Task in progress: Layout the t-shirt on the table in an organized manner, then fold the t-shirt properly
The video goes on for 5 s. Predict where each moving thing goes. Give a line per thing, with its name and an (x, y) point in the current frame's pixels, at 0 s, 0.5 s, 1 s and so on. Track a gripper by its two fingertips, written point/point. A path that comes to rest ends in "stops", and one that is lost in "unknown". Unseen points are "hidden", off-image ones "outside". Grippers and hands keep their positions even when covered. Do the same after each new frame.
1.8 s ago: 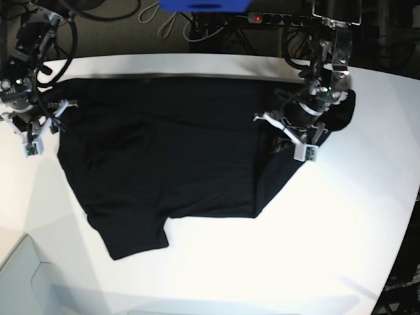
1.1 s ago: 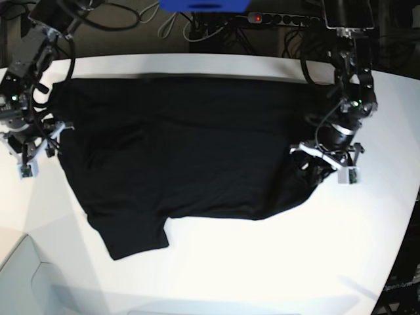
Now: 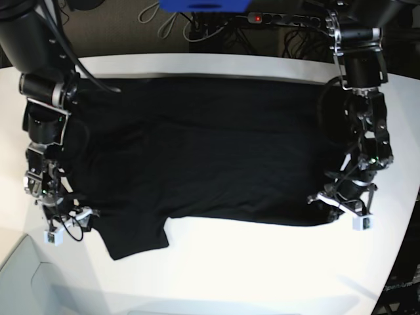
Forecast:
black t-shirt: (195, 154) (195, 154) (195, 154) (195, 154) (196, 154) (197, 150) (197, 140) (199, 133) (199, 130) (198, 127) (198, 124)
robot's left gripper: (326, 222)/(325, 222) (327, 220)/(326, 221) (331, 220)/(330, 220) (331, 220)/(330, 220) (332, 221)/(331, 221) (332, 213)/(332, 213) (337, 189)/(336, 189) (348, 182)/(347, 182) (349, 159)/(348, 159) (353, 153)/(352, 153) (351, 142)/(351, 142)
robot's right gripper: (88, 232)/(71, 228) (93, 221)/(76, 215) (98, 215)/(86, 214) (93, 214)/(92, 214) (79, 216)/(77, 216) (73, 206)/(71, 205) (75, 192)/(72, 192) (82, 173)/(79, 173) (82, 165)/(80, 165) (82, 166)/(80, 166) (73, 158)/(71, 158)

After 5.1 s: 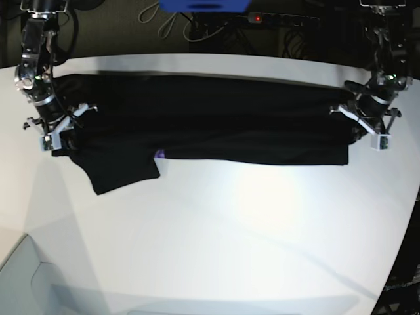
robot's left gripper: (350, 141)/(349, 140) (344, 128)/(343, 128) (342, 128)/(341, 128) stops
robot's right gripper: (76, 151)/(74, 151) (80, 136)/(78, 137) (84, 128)/(72, 130) (61, 144)/(48, 145) (86, 182)/(68, 184) (92, 187)/(77, 186) (93, 182)/(77, 182) (110, 176)/(94, 178) (105, 183)/(89, 185) (103, 183)/(87, 184) (100, 186)/(83, 188)

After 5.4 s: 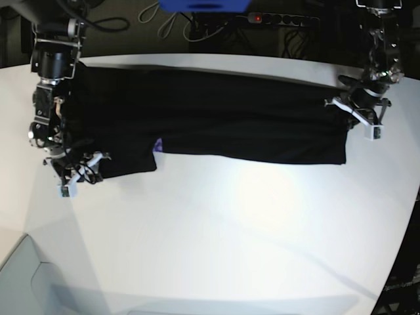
black t-shirt: (195, 118) (195, 117) (195, 116) (197, 114) (199, 113) (199, 113) (199, 113) (202, 115) (206, 116) (208, 117) (210, 117)
robot's left gripper: (341, 126)/(340, 126) (341, 126)/(340, 126) (341, 126)/(340, 126) (341, 126)/(340, 126) (341, 127)/(340, 127) (341, 127)/(341, 127) (348, 126)/(334, 126) (345, 129)/(329, 127) (356, 129)/(340, 128) (373, 135)/(357, 133) (384, 142)/(369, 142)
robot's right gripper: (101, 180)/(85, 181) (95, 179)/(93, 179) (90, 176)/(89, 177) (70, 153)/(68, 154) (69, 117)/(67, 117) (74, 104)/(73, 104) (77, 104)/(76, 104) (86, 103)/(85, 103) (89, 103)/(88, 103) (92, 105)/(90, 105) (94, 106)/(92, 106)

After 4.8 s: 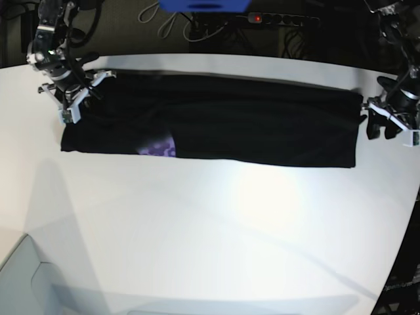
black t-shirt: (209, 117) (210, 117) (210, 118) (210, 119) (211, 119) (209, 120) (190, 126) (182, 127) (178, 127) stops
robot's left gripper: (383, 140)/(368, 139) (375, 141)/(361, 142) (371, 140)/(346, 143) (364, 136)/(341, 141) (352, 135)/(346, 137) (354, 145)/(352, 145) (276, 155)/(272, 154) (220, 150)/(216, 149) (203, 146)/(200, 144) (192, 145)/(189, 143) (191, 160)/(175, 150)
robot's right gripper: (93, 106)/(92, 106) (94, 106)/(92, 106) (94, 106)/(92, 106) (94, 108)/(92, 108) (93, 110)/(92, 110) (94, 110)/(92, 110) (105, 110)/(103, 110) stops

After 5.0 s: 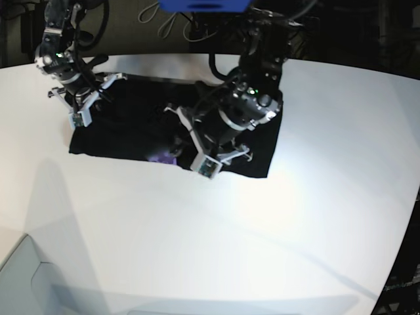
black t-shirt: (176, 126) (176, 126) (176, 126) (175, 126) (172, 128) (169, 129) (170, 132) (171, 134) (172, 134) (167, 130) (177, 129)
robot's left gripper: (190, 162)/(173, 152) (261, 163)/(245, 158) (262, 161)/(247, 157) (263, 158)/(247, 154) (263, 158)/(248, 154) (264, 158)/(248, 154) (268, 153)/(252, 149) stops
robot's right gripper: (104, 109)/(103, 109) (106, 112)/(98, 113) (111, 120)/(84, 125) (105, 119)/(77, 122) (103, 125)/(75, 128) (91, 134)/(63, 136) (92, 141)/(65, 142) (96, 142)/(70, 141) (92, 142)/(82, 142) (84, 136)/(80, 136) (110, 138)/(107, 139)

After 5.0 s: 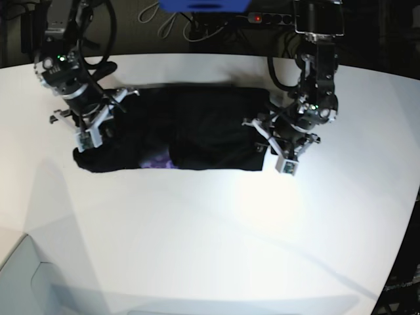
black t-shirt: (177, 129) (199, 129) (212, 137) (220, 140) (221, 140) (228, 138) (227, 136) (227, 133) (227, 130) stops
robot's left gripper: (269, 153)/(254, 149) (270, 153)/(254, 149) (270, 153)/(254, 149) (273, 156)/(257, 152) (293, 138)/(290, 137) (275, 140)/(275, 140) (282, 138)/(282, 138) (323, 145)/(323, 145) (343, 137)/(343, 137) (349, 141)/(349, 141) (353, 142)/(346, 142)
robot's right gripper: (110, 138)/(107, 139) (164, 138)/(160, 140) (214, 142)/(210, 145) (240, 150)/(237, 153) (235, 153)/(232, 156) (255, 141)/(252, 144) (258, 136)/(255, 139) (252, 131)/(246, 139) (256, 148)/(241, 164) (204, 137)/(199, 142) (257, 99)/(253, 104)

